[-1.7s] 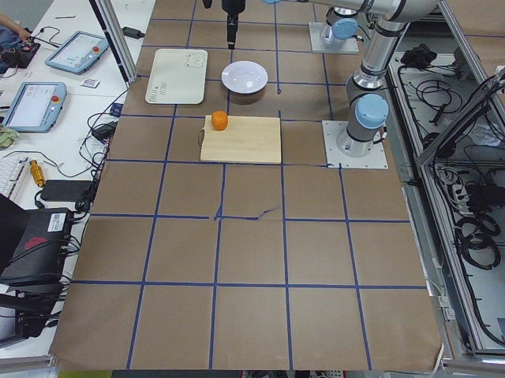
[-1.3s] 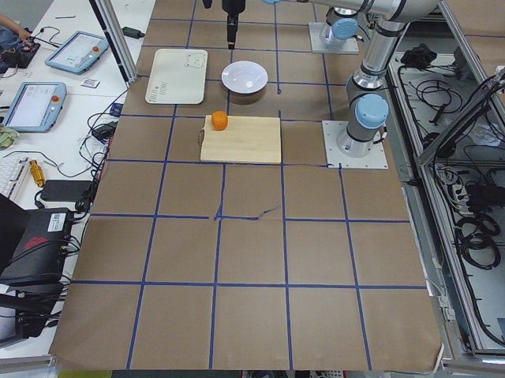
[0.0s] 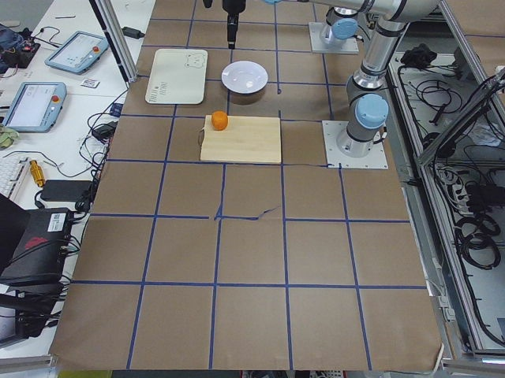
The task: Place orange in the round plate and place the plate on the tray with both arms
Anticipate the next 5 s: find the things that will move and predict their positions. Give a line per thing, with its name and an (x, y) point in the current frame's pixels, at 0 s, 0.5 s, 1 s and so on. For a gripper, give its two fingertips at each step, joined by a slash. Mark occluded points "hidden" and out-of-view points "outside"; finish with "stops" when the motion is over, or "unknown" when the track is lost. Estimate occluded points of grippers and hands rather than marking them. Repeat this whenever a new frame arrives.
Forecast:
orange: (219, 120) (219, 120) (219, 120) (219, 120) (219, 121) (220, 121) (220, 121) (220, 120) (220, 119) (226, 106) (236, 84)
robot's left gripper: (233, 50)/(234, 34) (233, 50)/(234, 35) (233, 50)/(234, 34) (232, 52)/(233, 36) (224, 79)/(225, 65) (215, 122)/(216, 107) (217, 130)/(217, 115) (218, 128)/(218, 113) (221, 129)/(221, 115) (220, 122)/(221, 110) (232, 93)/(232, 82)

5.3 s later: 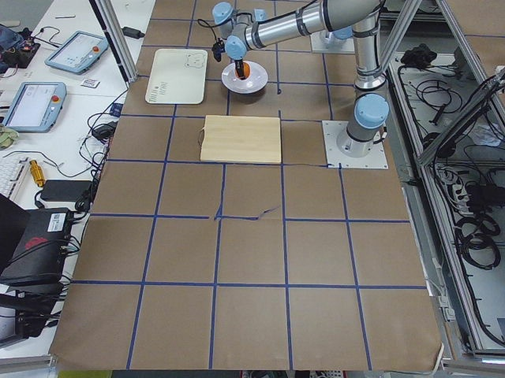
orange: (242, 70) (247, 71) (250, 72) (253, 73) (253, 73) (253, 73) (253, 74) (253, 74) (250, 75) (231, 73) (213, 73)
white round plate: (245, 77) (245, 77) (245, 77) (245, 77) (245, 77) (245, 77) (244, 77) (244, 78) (242, 77) (232, 71) (217, 68)
robot's left gripper: (244, 81)/(243, 70) (248, 80)/(247, 70) (243, 77)/(241, 64) (236, 59)/(233, 45) (234, 36)/(234, 22) (241, 44)/(239, 29) (240, 51)/(237, 35) stops
robot's right gripper: outside outside outside outside (222, 27)/(225, 21) (232, 58)/(234, 54) (236, 67)/(237, 63) (241, 71)/(242, 69) (243, 72)/(243, 72) (239, 69)/(239, 69) (215, 57)/(215, 57)

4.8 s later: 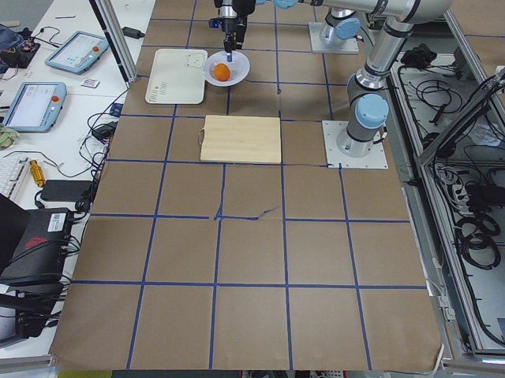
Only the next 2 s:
orange: (222, 72) (203, 73) (183, 73) (173, 73) (175, 71)
white round plate: (226, 68) (207, 68) (187, 68) (175, 69) (175, 69)
robot's right gripper: (229, 64)/(230, 64) (199, 54)/(199, 54) (182, 57)/(182, 57) (178, 56)/(183, 56) (178, 44)/(183, 38)

